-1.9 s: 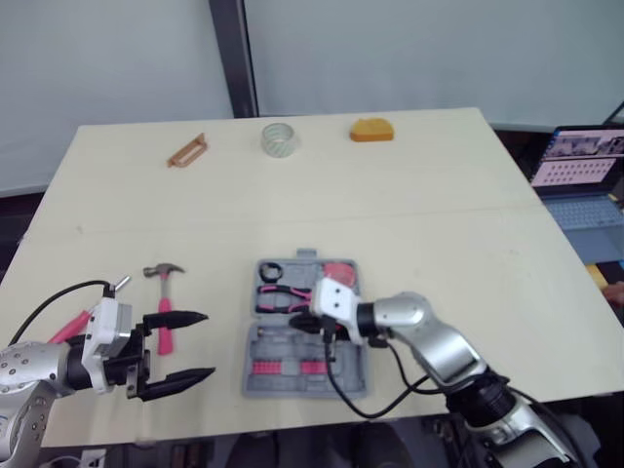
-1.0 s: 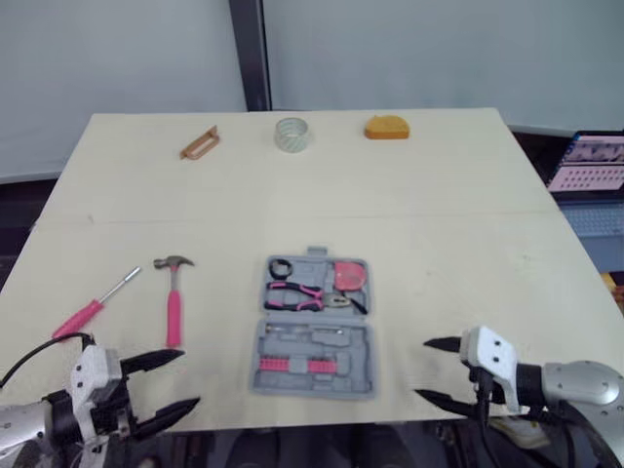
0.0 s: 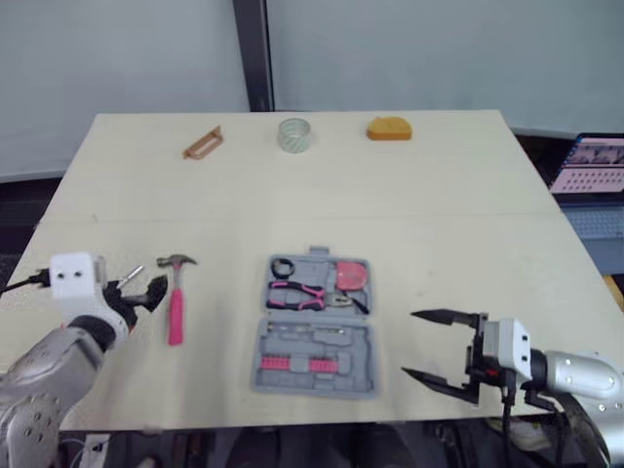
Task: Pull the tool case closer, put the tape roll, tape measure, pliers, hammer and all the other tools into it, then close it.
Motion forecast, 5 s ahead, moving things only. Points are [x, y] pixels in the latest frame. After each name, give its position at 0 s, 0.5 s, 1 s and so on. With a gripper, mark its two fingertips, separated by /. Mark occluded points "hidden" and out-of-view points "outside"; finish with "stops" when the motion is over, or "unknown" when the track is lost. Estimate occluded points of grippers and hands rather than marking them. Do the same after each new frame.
pink-handled hammer: [176, 295] [176, 295] [177, 294] [178, 293] [193, 298] [248, 308] [294, 324] [311, 335] [319, 340] [320, 343] [322, 346]
left gripper: [117, 283]/[166, 276] [144, 274]/[186, 272] [155, 273]/[186, 271] [166, 271]/[185, 270] [205, 274]/[213, 277] [282, 289]/[285, 298] [330, 320]/[329, 331] [346, 337]/[343, 347] [352, 340]/[349, 349] [353, 342]/[350, 351] [357, 343]/[354, 358]
right gripper: [409, 314]/[401, 368] [409, 299]/[398, 351] [408, 296]/[396, 347] [408, 293]/[395, 343] [409, 291]/[395, 339] [410, 293]/[397, 342] [415, 313]/[408, 365] [421, 327]/[420, 382] stops

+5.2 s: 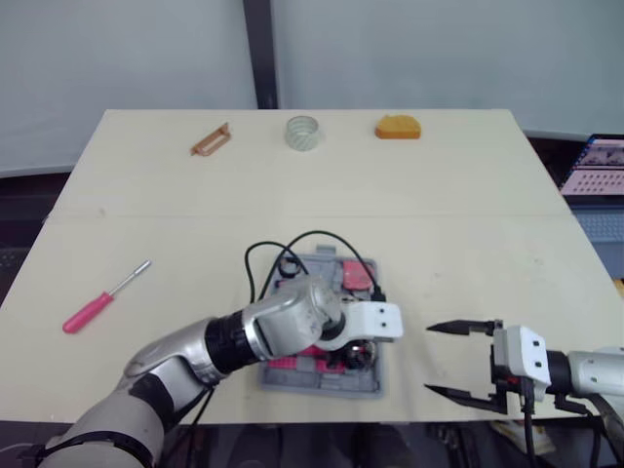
left gripper: [361, 342]/[357, 364] [392, 308]/[398, 322] [362, 312]/[361, 317] [340, 334]/[339, 338] [331, 342]/[330, 347] [330, 341]/[329, 346] [328, 336]/[327, 340] [324, 326]/[323, 331] [321, 317]/[320, 321] [262, 322]/[263, 326] [194, 346]/[210, 368]
right gripper: [426, 329]/[424, 385] [425, 322]/[423, 377] [427, 318]/[424, 372] [427, 319]/[423, 373] [426, 319]/[422, 374] [427, 320]/[423, 375] [427, 317]/[422, 372] [426, 312]/[421, 365] [425, 306]/[420, 359] [412, 322]/[405, 374] [412, 339]/[404, 391]

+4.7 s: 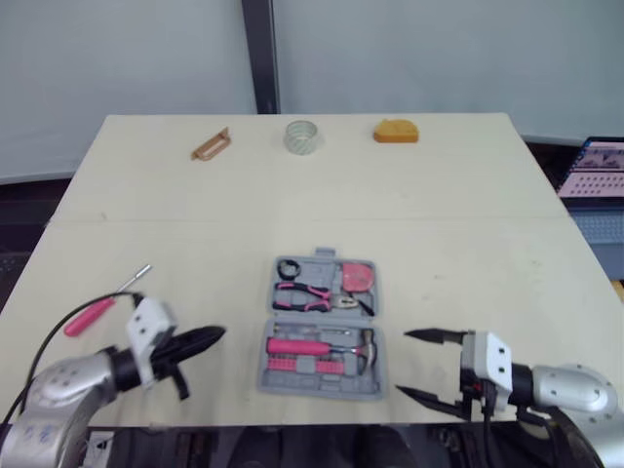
pink-handled hammer: [324, 348] [324, 348] [324, 348] [324, 348] [320, 348] [315, 347] stops
pink-handled screwdriver: [104, 302] [103, 302] [103, 302] [103, 302] [97, 305] [89, 308] [87, 311] [83, 316] [95, 316] [135, 315] [224, 317]
grey tool case: [323, 328] [323, 328] [323, 328] [323, 328] [319, 326] [315, 325] stops
left gripper: [224, 329]/[225, 332] [174, 357]/[200, 391] [143, 340]/[174, 370] [112, 324]/[148, 348] [86, 298]/[121, 320] [84, 292]/[115, 312] [87, 302]/[118, 323] [79, 314]/[108, 333] [89, 318]/[107, 329] [132, 312]/[143, 322] [220, 312]/[225, 327]
right gripper: [404, 333]/[395, 386] [417, 343]/[409, 394] [417, 323]/[409, 376] [416, 303]/[409, 358] [415, 299]/[407, 353] [420, 300]/[409, 352] [426, 301]/[413, 353] [429, 298]/[416, 349] [429, 295]/[417, 347] [426, 298]/[416, 350] [416, 306]/[410, 359]

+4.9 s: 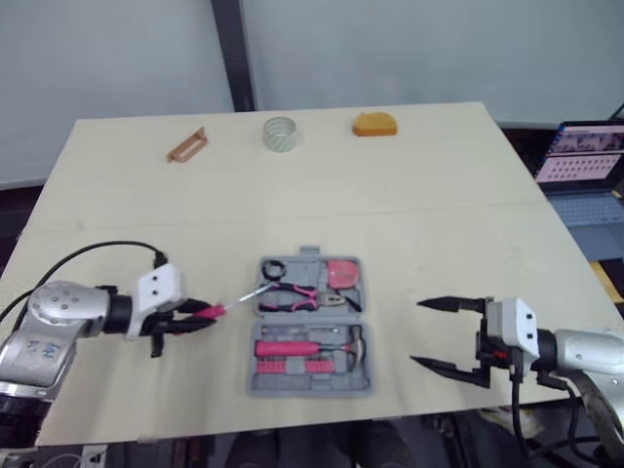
pink-handled screwdriver: [215, 311] [259, 339] [302, 368] [315, 373] stops
left gripper: [213, 306]/[217, 321] [252, 337]/[254, 350] [291, 368]/[292, 379] [305, 372]/[305, 382] [299, 375]/[298, 387] [303, 376]/[302, 387] [306, 376]/[305, 387] [309, 373]/[308, 392] [308, 364]/[307, 392] [305, 365]/[304, 371] [304, 371]/[303, 375]
right gripper: [416, 303]/[409, 356] [415, 315]/[412, 370] [414, 327]/[414, 385] [417, 332]/[418, 391] [421, 331]/[421, 389] [422, 329]/[422, 388] [423, 328]/[423, 388] [423, 327]/[423, 386] [421, 322]/[421, 381] [419, 319]/[419, 377] [420, 317]/[419, 374]

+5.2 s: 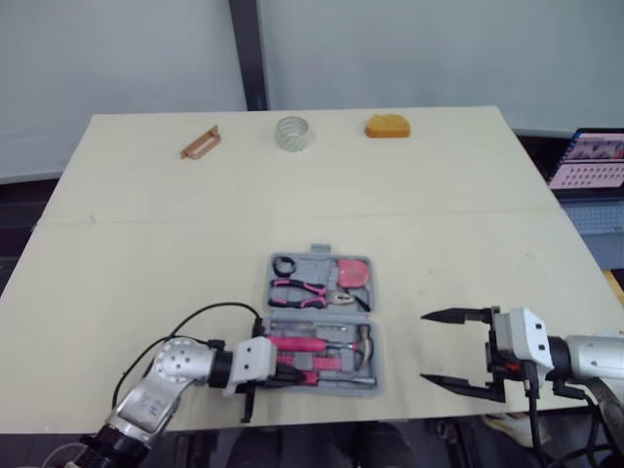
left gripper: [306, 374]/[305, 378] [309, 372]/[308, 376] [311, 374]/[310, 378] [311, 376]/[310, 380] [311, 379]/[310, 383] [269, 349]/[269, 353] [254, 339]/[254, 343] [238, 330]/[238, 333] [255, 315]/[255, 319] [262, 320]/[262, 324] [265, 318]/[265, 322]
right gripper: [420, 317]/[419, 374] [420, 317]/[419, 374] [423, 315]/[421, 372] [423, 313]/[421, 370] [422, 311]/[420, 368] [413, 312]/[411, 368] [407, 315]/[406, 349] [401, 318]/[401, 330] [392, 321]/[392, 324] [384, 323]/[384, 326] [372, 319]/[372, 322]

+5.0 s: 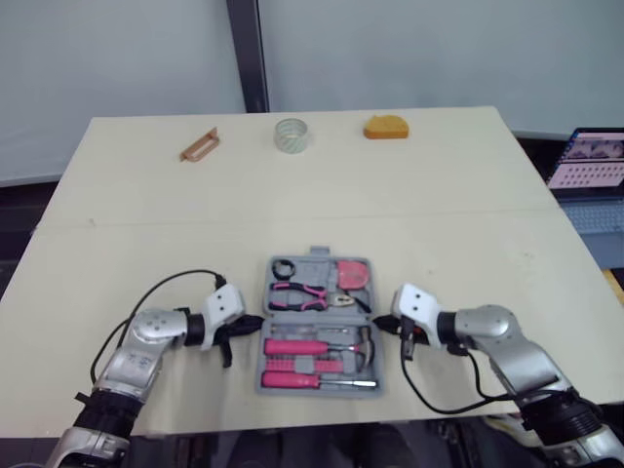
pink-handled hammer: [320, 347] [322, 348] [327, 365] [328, 370] stops
pink-handled screwdriver: [315, 381] [316, 382] [323, 401] [326, 408] stops
grey tool case: [320, 327] [322, 327] [326, 341] [327, 347] [327, 348] [328, 348] [327, 348] stops
left gripper: [265, 318]/[265, 322] [275, 312]/[275, 316] [276, 331]/[276, 335] [275, 338]/[275, 342] [262, 344]/[262, 348] [241, 352]/[241, 356] [288, 394]/[288, 398] [295, 384]/[295, 388] [295, 391]/[295, 395] [293, 392]/[293, 396] [296, 387]/[296, 391]
right gripper: [372, 319]/[372, 322] [371, 320]/[371, 323] [372, 330]/[372, 333] [372, 334]/[372, 337] [384, 329]/[384, 331] [404, 319]/[404, 322] [390, 290]/[390, 292] [375, 286]/[375, 288] [366, 280]/[367, 283] [347, 278]/[353, 282] [352, 281]/[357, 285]

